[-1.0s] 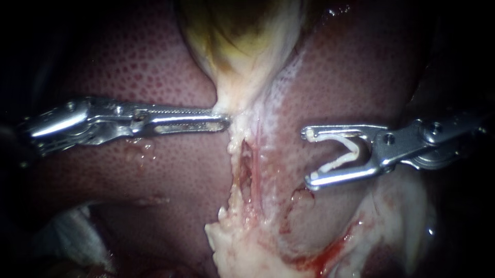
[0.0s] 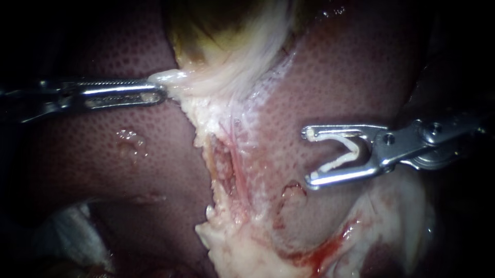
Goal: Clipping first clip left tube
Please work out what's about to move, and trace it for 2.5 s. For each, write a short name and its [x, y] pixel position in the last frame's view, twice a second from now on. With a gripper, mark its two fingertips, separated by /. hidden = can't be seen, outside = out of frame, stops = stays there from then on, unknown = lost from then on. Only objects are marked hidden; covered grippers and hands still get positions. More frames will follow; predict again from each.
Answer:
white surgical clip: [334, 154] [277, 166] [229, 183] [222, 188] [214, 192] [209, 193]
right gripper: [303, 132]/[307, 183] [251, 148]/[251, 192] [207, 167]/[207, 207] [199, 174]/[202, 209] [192, 179]/[194, 212] [186, 188]/[187, 205]

